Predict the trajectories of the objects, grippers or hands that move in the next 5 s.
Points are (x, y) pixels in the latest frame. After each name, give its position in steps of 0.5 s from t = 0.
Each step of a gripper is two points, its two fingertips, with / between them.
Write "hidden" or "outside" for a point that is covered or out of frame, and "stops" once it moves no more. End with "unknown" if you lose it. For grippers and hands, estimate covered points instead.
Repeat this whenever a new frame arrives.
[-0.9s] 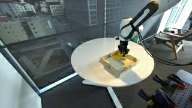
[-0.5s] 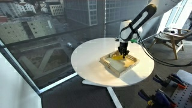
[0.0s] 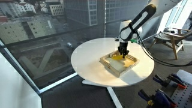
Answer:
yellow banana: (118, 58) (118, 58) (119, 60) (120, 63) stops
gripper: (121, 56)/(124, 58) (121, 56)/(124, 58) (121, 56)/(124, 58) (120, 55)/(126, 58) (120, 55)/(126, 58) (119, 53)/(125, 56) (119, 49)/(125, 53) (120, 47)/(125, 51) (121, 47)/(124, 51) (123, 45)/(124, 50) (124, 44)/(123, 48)

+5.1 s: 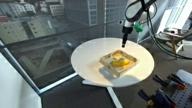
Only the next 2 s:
gripper: (124, 43)/(123, 47) (124, 40)/(122, 43) (125, 37)/(122, 41) (126, 37)/(122, 40) (127, 37)/(123, 40)

